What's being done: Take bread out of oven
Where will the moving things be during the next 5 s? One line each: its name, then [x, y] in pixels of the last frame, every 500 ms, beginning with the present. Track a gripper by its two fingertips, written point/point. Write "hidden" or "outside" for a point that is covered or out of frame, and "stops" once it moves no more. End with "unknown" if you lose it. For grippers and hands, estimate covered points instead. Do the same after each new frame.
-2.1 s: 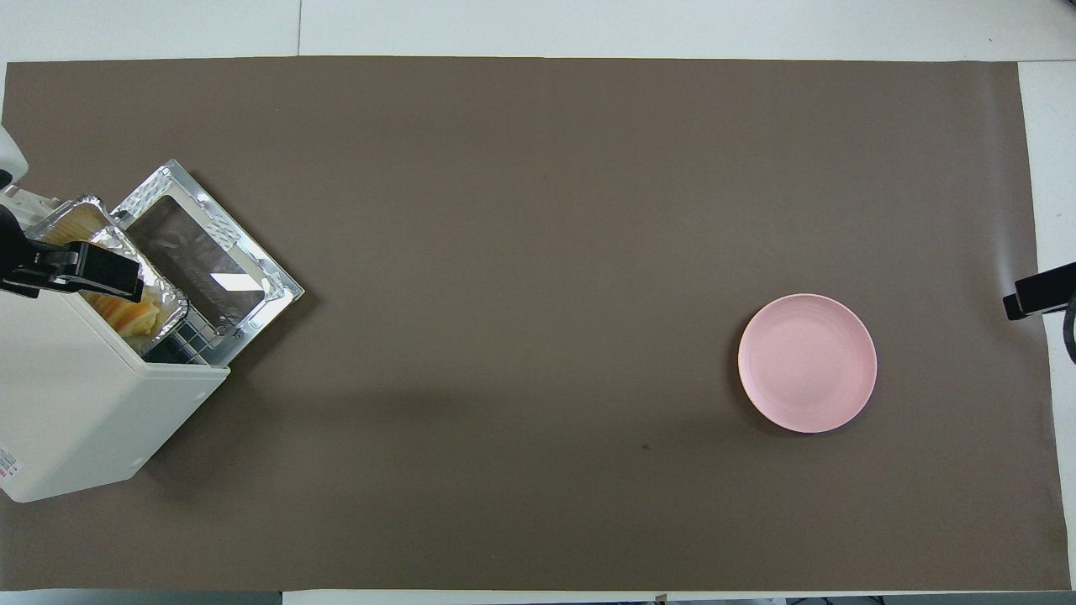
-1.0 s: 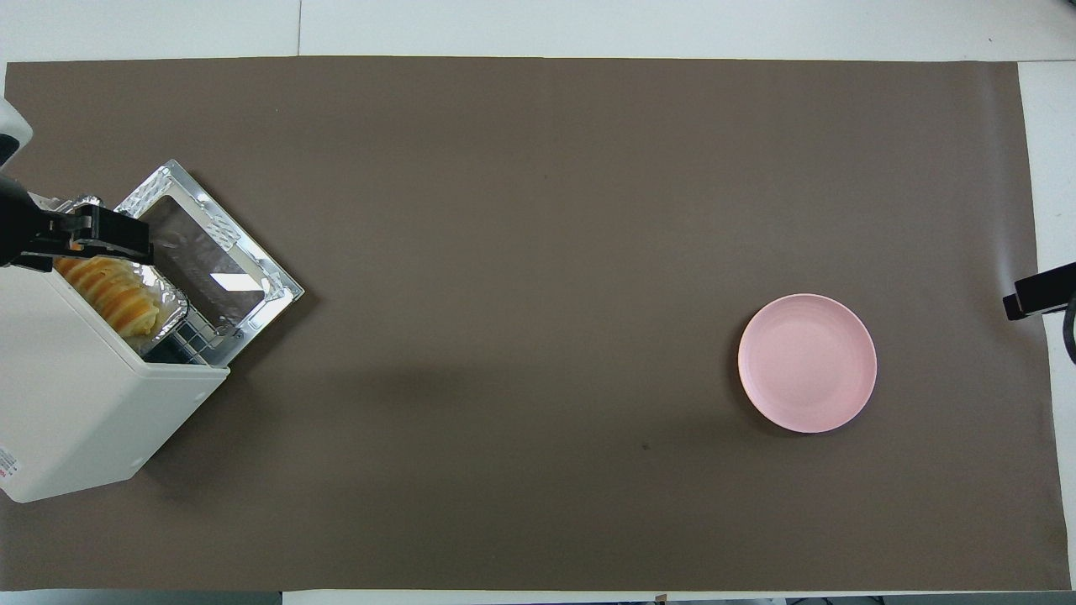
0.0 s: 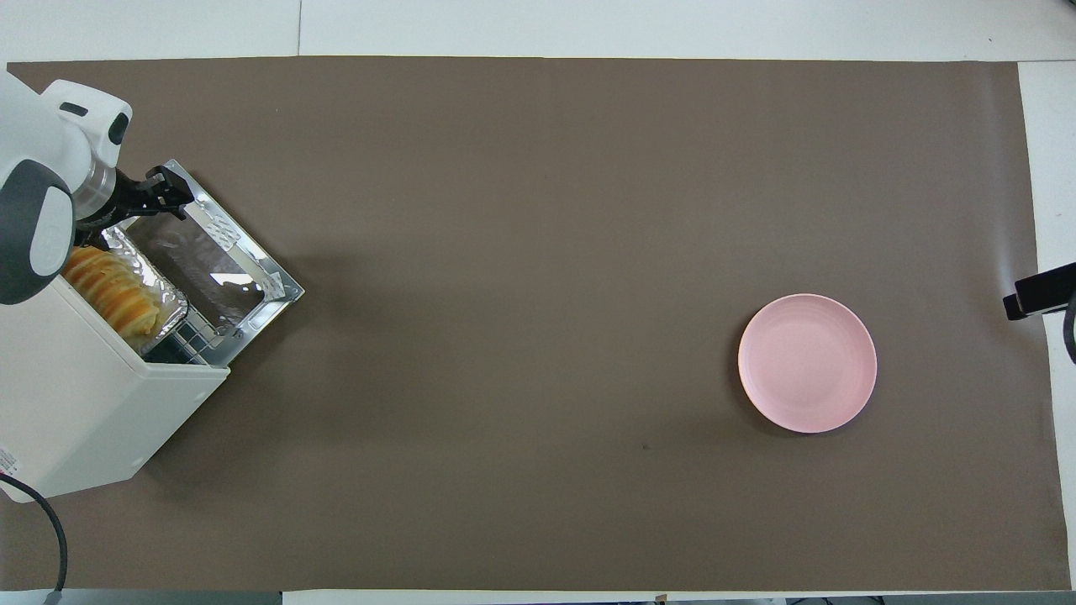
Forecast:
aluminium foil tray: [109, 276] [109, 276] [111, 276] [112, 276] [151, 234] [355, 231] [436, 250] [457, 264] stops
golden ridged bread roll: [106, 287] [106, 287] [108, 287] [111, 286] [152, 230] hidden [434, 250] [456, 264] stops
robot's left gripper: [174, 211]/[102, 241] [187, 231]/[123, 260] [186, 246]/[140, 267] [165, 264]/[154, 269] [187, 216]/[186, 216] [411, 224]/[409, 224] [489, 265]/[487, 265] [504, 261]/[470, 257] [334, 171]/[258, 188] [210, 260]/[119, 269] [169, 293]/[77, 296]
robot's right gripper: outside/[1014, 307] outside/[1014, 307] outside/[1013, 311] outside/[1013, 312] outside/[1012, 312] outside/[1013, 312] outside/[1013, 313] outside/[1019, 313] [1057, 277]/[962, 288] [836, 250]/[755, 250] [675, 239]/[604, 229]

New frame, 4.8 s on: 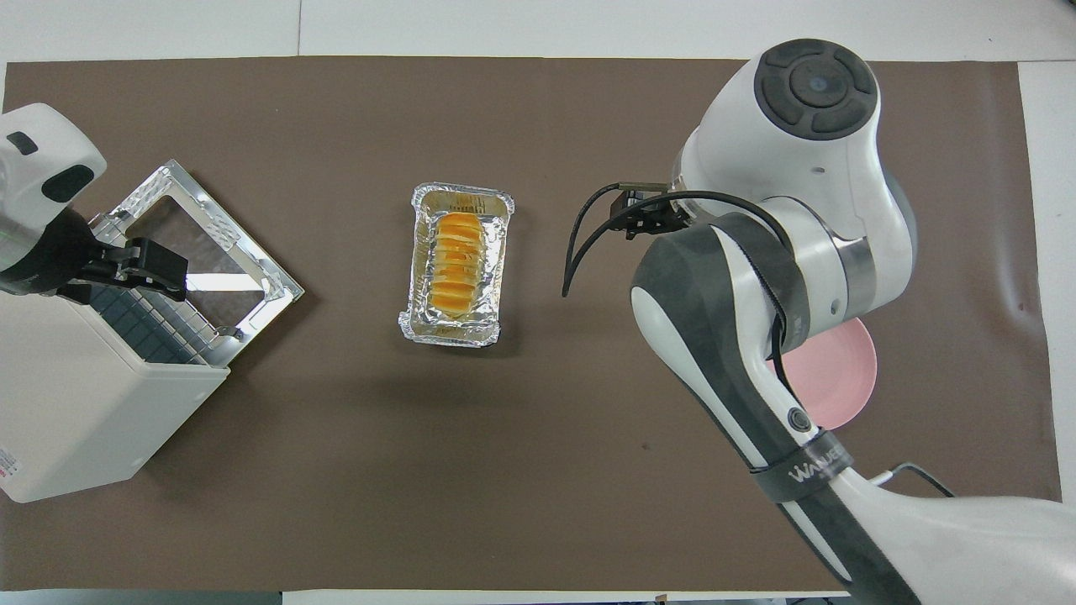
aluminium foil tray: [457, 264] [457, 264] [457, 264] [457, 264] [460, 265] [469, 268] [564, 219] [721, 163] [779, 153] [776, 168] [777, 173]
golden ridged bread roll: [456, 264] [456, 264] [456, 264] [456, 264] [457, 265] [466, 268] [561, 221] [712, 167] [768, 157] [765, 170] [760, 176]
robot's left gripper: [179, 284]/[89, 288] [168, 295]/[76, 297] [163, 297]/[70, 298] stops
robot's right gripper: [718, 239]/[643, 232] [604, 239]/[540, 228] [556, 249]/[493, 240] [543, 271]/[485, 268] [526, 270]/[497, 268] [512, 273]/[511, 272] [596, 230]/[595, 230] [780, 163]/[779, 162] [817, 154]/[816, 154] [815, 167]/[814, 167] [832, 167]/[800, 167]

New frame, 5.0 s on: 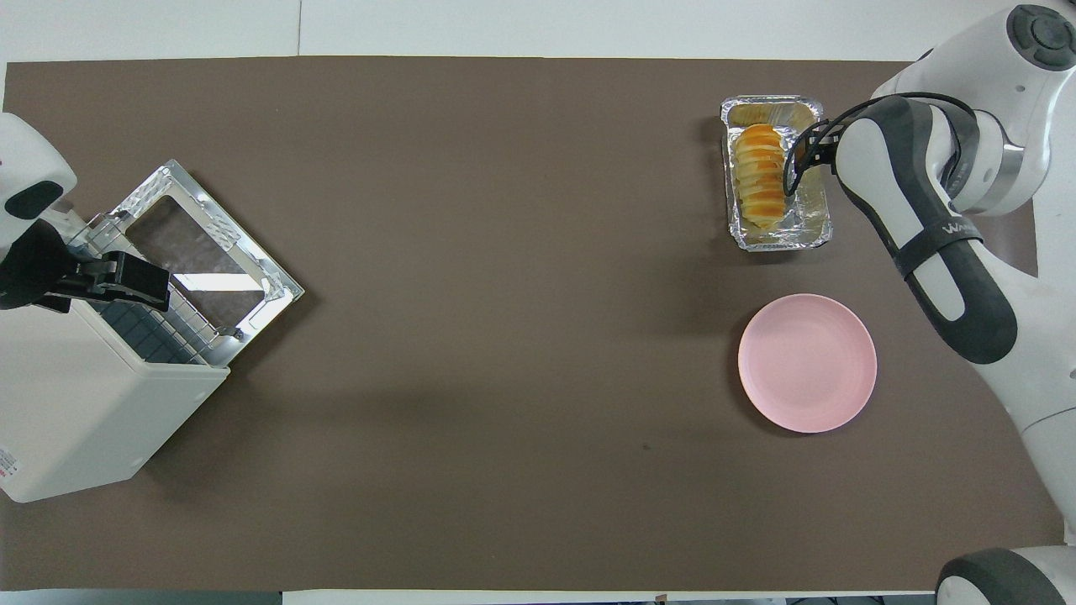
golden ridged bread roll: [760, 176] [760, 176] [760, 176] [760, 176] [760, 176] [774, 181] [812, 190] [823, 269] [804, 344] [792, 361] [787, 363]
robot's right gripper: [835, 167]/[799, 167] [842, 164]/[780, 167] [807, 160]/[745, 166] [801, 163]/[741, 169] [778, 162]/[751, 164] [775, 167]/[769, 168] [814, 177]/[808, 177] [831, 257]/[825, 257] [808, 347]/[802, 347] [796, 354]/[789, 354] [834, 338]/[781, 339]

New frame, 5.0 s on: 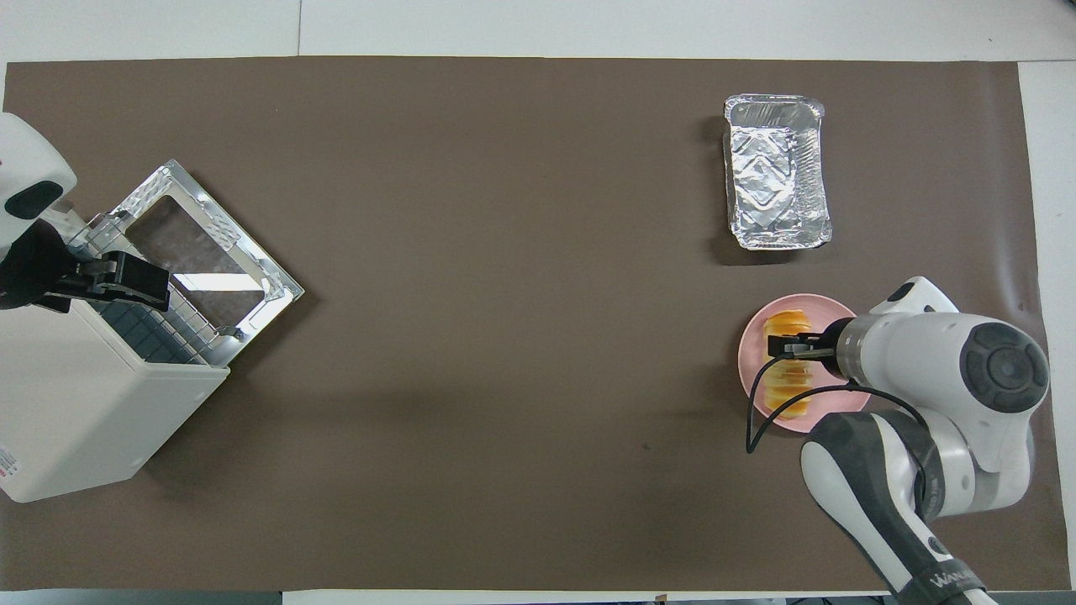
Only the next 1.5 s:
robot's right gripper: [829, 341]/[779, 341] [958, 279]/[878, 284] outside/[1004, 318] outside/[1009, 308]

